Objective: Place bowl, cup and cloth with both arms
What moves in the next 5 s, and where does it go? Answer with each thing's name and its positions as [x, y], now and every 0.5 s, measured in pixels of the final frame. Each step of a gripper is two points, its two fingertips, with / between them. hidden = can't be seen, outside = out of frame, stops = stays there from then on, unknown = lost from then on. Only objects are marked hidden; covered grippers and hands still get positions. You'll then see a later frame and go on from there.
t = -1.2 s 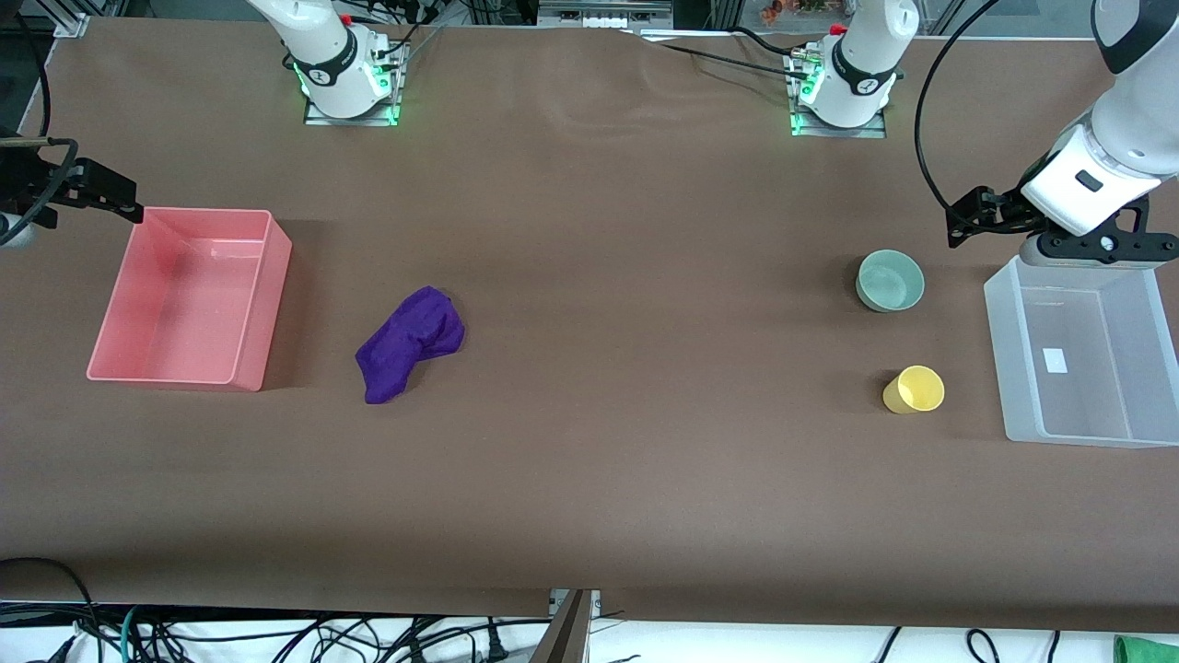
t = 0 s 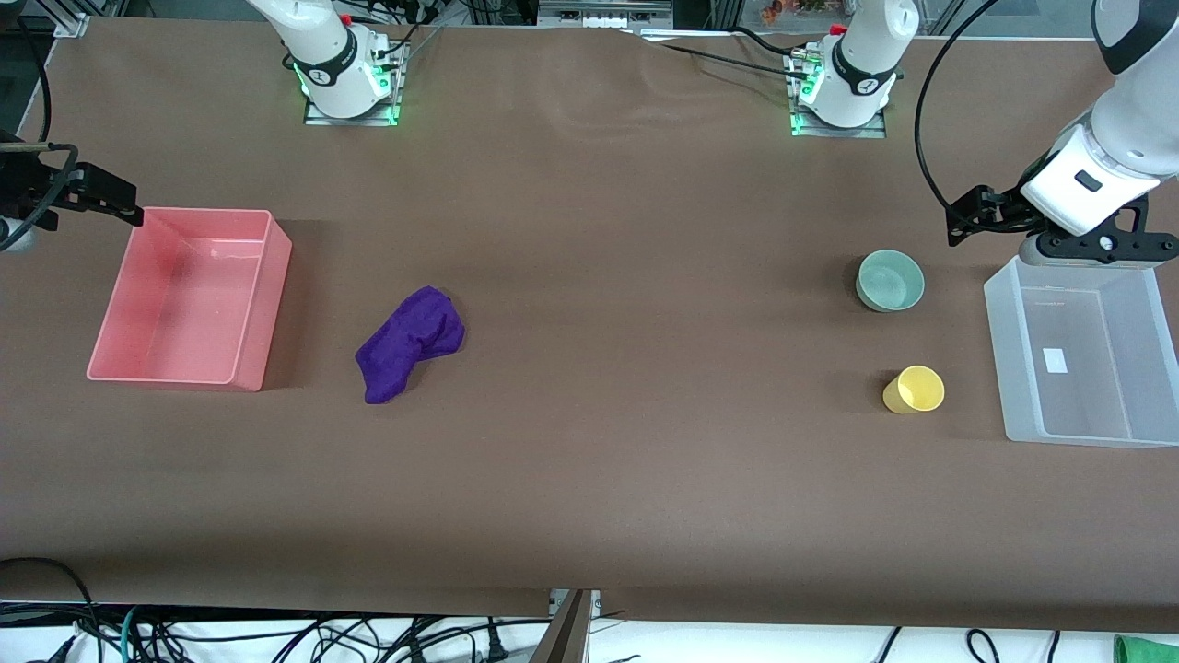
purple cloth: [409, 343] [409, 343] [409, 343] [409, 343] [409, 343] [409, 343] [411, 343] [390, 336] [273, 305] [157, 274] [181, 285]
green bowl: [890, 282] [890, 282] [890, 282] [890, 282] [890, 282] [893, 282] [910, 284] [936, 290] [1001, 311] [1064, 332] [1056, 338]
robot's left gripper: [953, 239]/[1024, 242] [947, 234]/[1018, 237] [941, 242]/[1011, 245] [936, 270]/[994, 288] [906, 290]/[951, 316] [893, 295]/[921, 314] [909, 310]/[910, 311] [967, 308]/[968, 310] [1093, 316]/[1095, 318] [1090, 355]/[1092, 356] [1072, 356]/[1089, 366]
robot's right gripper: [58, 223]/[136, 219] [58, 223]/[136, 219] [94, 240]/[168, 234] [201, 286]/[261, 280] [327, 310]/[379, 311] [379, 325]/[426, 327] [396, 332]/[434, 333] [410, 336]/[414, 336] [301, 311]/[306, 310] [139, 263]/[144, 263] [168, 277]/[173, 277]

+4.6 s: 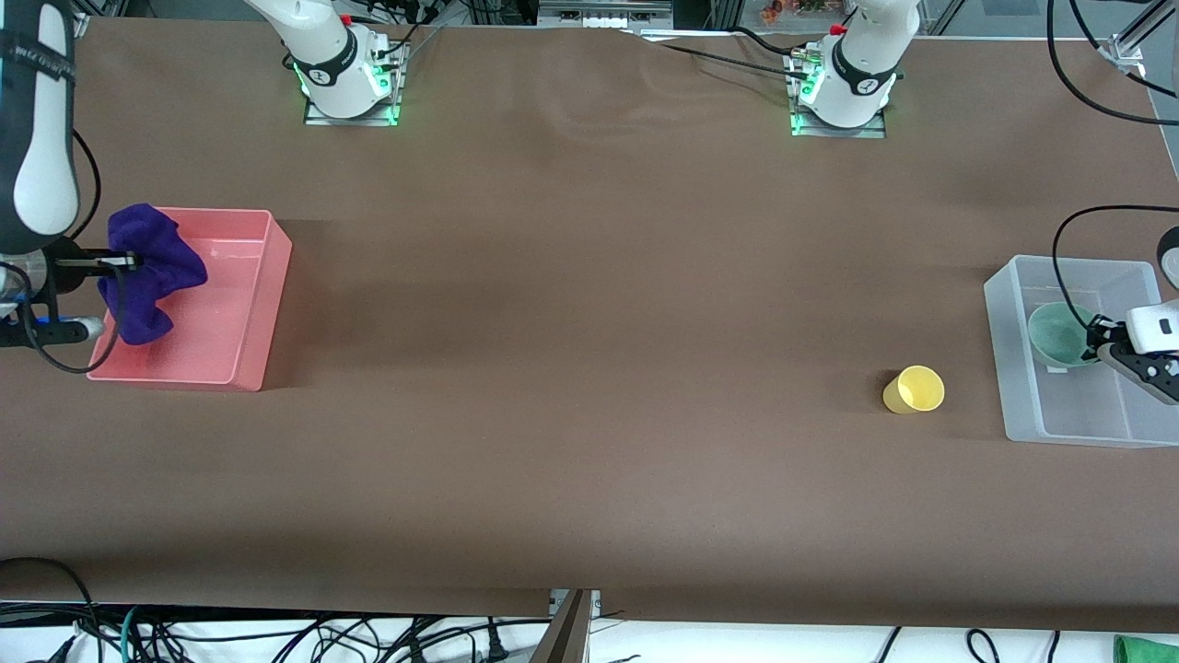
purple cloth: [149, 271] [186, 287] [208, 303] [208, 310] stops
yellow cup: [914, 389] [914, 389] [914, 389] [914, 389] [914, 389] [917, 388] [942, 372] [1073, 311] [1072, 310] [1070, 333] [1063, 343]
robot's left gripper: [1086, 356]/[1088, 357] [1074, 355]/[1095, 369] [1075, 343]/[1128, 374] [955, 367]/[1009, 385] [914, 389]/[962, 403] [929, 390]/[940, 394] [959, 379]/[960, 380] [1103, 324]/[1105, 325] [1095, 321]/[1097, 322] [1092, 327]/[1104, 335] [1090, 316]/[1139, 347]
robot's right gripper: [134, 261]/[139, 261] [174, 280]/[179, 280] [194, 293]/[204, 293] [145, 296]/[194, 293] [125, 295]/[190, 283] [145, 259]/[216, 248] [63, 221]/[145, 213] [53, 205]/[133, 205] [70, 205]/[148, 205] stops

